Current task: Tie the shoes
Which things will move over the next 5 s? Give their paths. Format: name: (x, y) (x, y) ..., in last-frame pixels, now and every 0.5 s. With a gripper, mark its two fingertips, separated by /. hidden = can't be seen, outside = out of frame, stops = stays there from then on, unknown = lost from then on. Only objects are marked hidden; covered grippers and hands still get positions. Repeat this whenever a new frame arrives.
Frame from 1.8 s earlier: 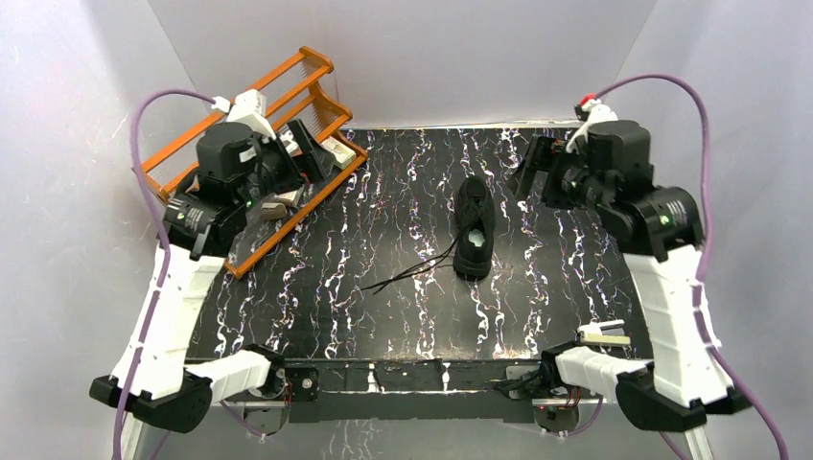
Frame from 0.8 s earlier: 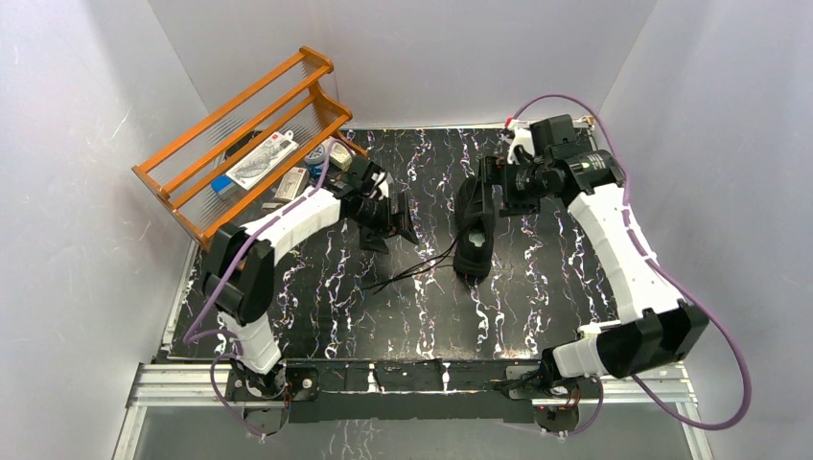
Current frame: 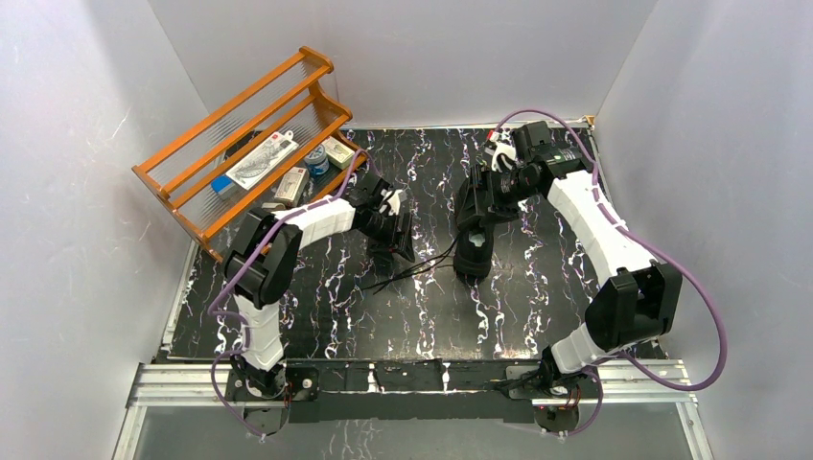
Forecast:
black shoelace: (417, 267) (417, 267) (417, 265) (417, 265) (417, 266) (417, 266) (417, 266) (417, 266) (420, 251) (431, 216) (475, 170)
robot's left gripper: (396, 261)/(413, 261) (409, 262)/(417, 265) (404, 268)/(404, 268) (394, 246)/(394, 246) (395, 253)/(410, 258) (389, 265)/(404, 268) (348, 223)/(374, 219) (322, 225)/(349, 221) (316, 226)/(344, 222) (315, 221)/(343, 217) (374, 209)/(397, 205)
robot's right gripper: (458, 219)/(480, 222) (452, 216)/(476, 222) (489, 213)/(506, 224) (472, 234)/(484, 238) (480, 239)/(481, 239) (473, 228)/(492, 224) (420, 269)/(429, 254) (412, 275)/(415, 259) (410, 275)/(411, 266) (414, 253)/(414, 253) (474, 160)/(474, 160)

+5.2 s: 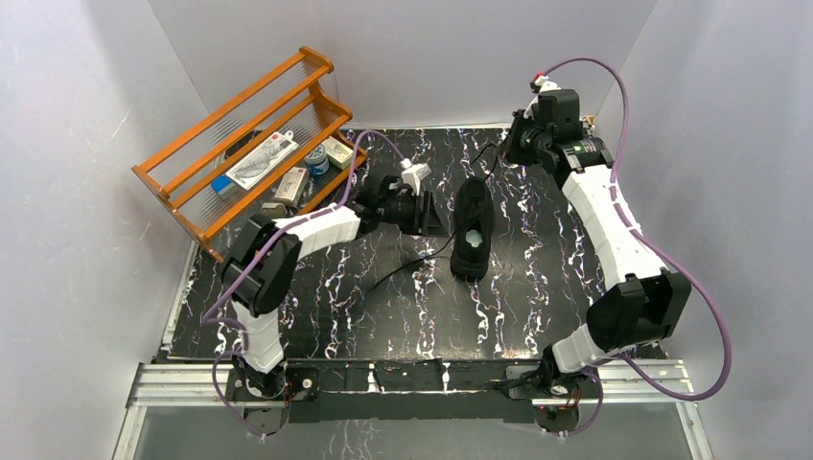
black shoelace: (412, 262) (412, 262) (414, 263) (421, 254) stops
robot's left gripper: (438, 231)/(446, 232) (457, 233)/(461, 234) (461, 224)/(461, 224) (465, 209)/(465, 209) stops
robot's right gripper: (497, 150)/(497, 150) (489, 150)/(489, 150) (487, 151)/(487, 151) (496, 155)/(496, 155) (510, 152)/(510, 152) (502, 154)/(502, 154) (499, 154)/(499, 154) (497, 152)/(497, 152) (494, 153)/(494, 153) (489, 167)/(489, 167) (483, 168)/(483, 168)

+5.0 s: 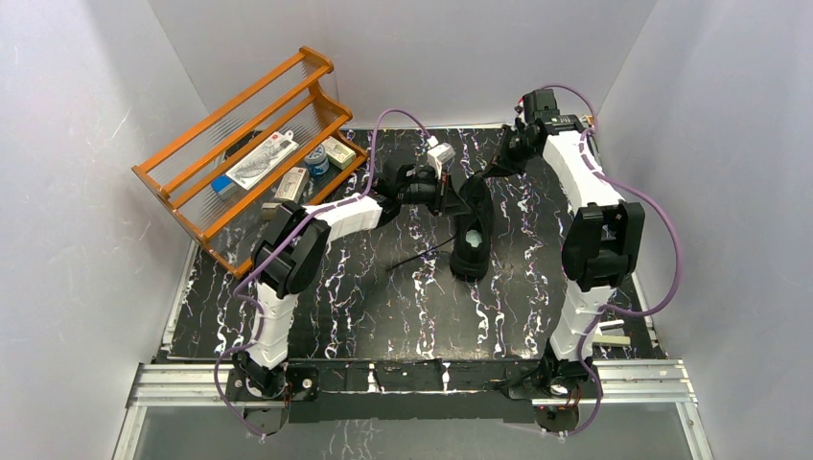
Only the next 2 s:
black shoelace: (484, 179) (486, 182) (493, 191) stops
robot's right gripper: (485, 173)/(485, 173) (492, 176)/(492, 176) (498, 187)/(498, 187) stops

